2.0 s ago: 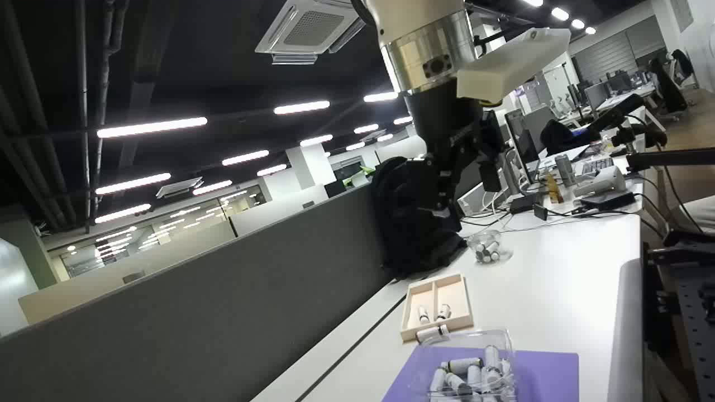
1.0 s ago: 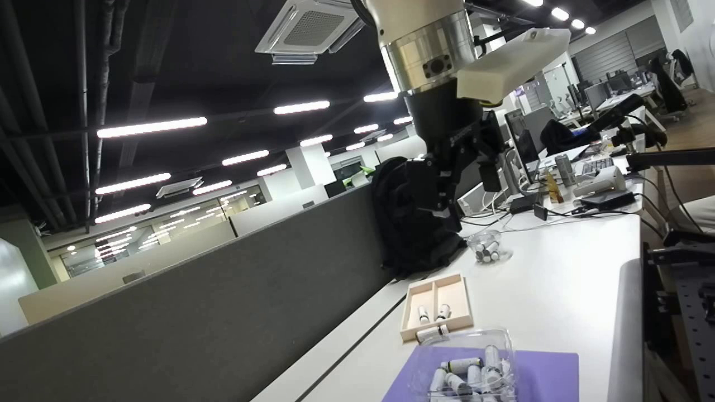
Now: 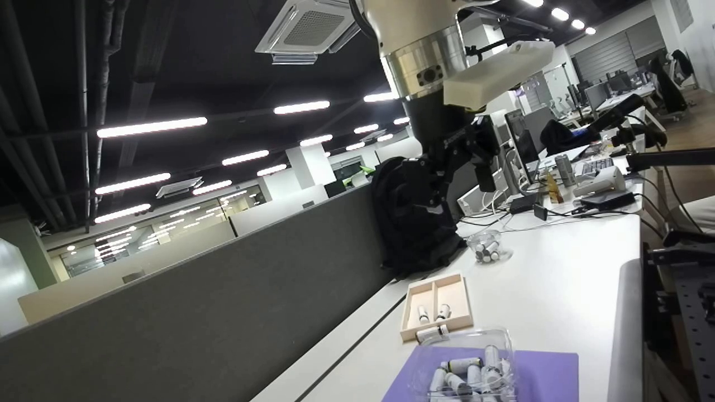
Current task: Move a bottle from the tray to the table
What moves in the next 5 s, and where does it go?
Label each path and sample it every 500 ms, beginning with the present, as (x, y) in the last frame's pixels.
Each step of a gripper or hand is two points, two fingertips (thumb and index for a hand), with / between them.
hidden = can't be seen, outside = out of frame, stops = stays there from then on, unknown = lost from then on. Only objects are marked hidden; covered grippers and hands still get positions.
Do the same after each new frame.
human hand: outside outside outside outside outside (680, 165)/(673, 171) (685, 168)/(675, 172) (695, 183)/(685, 190) (699, 164)/(692, 169) (702, 135)/(693, 139) outside
gripper: (483, 191)/(446, 223) (483, 190)/(445, 220) (477, 175)/(440, 196) (445, 191)/(420, 212) (439, 191)/(416, 212) (429, 202)/(410, 221) (407, 225)/(388, 240) (412, 248)/(393, 264) (419, 258)/(402, 275) (418, 259)/(400, 276) (421, 278)/(402, 295)

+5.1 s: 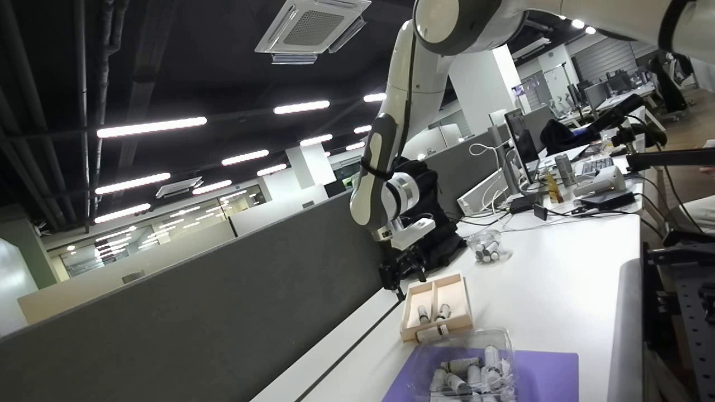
small white bottle: (423, 315) (423, 315) (423, 315) (423, 315) (423, 315) (422, 316) (414, 312) (405, 308) (416, 320) (432, 340) (435, 347)
human hand: outside (703, 165)/(694, 170) (692, 166)/(682, 170) (692, 170)/(682, 174) (690, 169)/(681, 174) (695, 161)/(685, 166) (705, 126)/(695, 131) outside outside outside outside
gripper: (422, 281)/(403, 298) (430, 292)/(411, 310) (429, 298)/(411, 316) (427, 301)/(410, 319) (426, 304)/(411, 320) (424, 315)/(419, 322) (415, 311)/(410, 316) (404, 306)/(400, 311) (415, 321)/(413, 326) (431, 337)/(430, 345) (421, 316)/(418, 334)

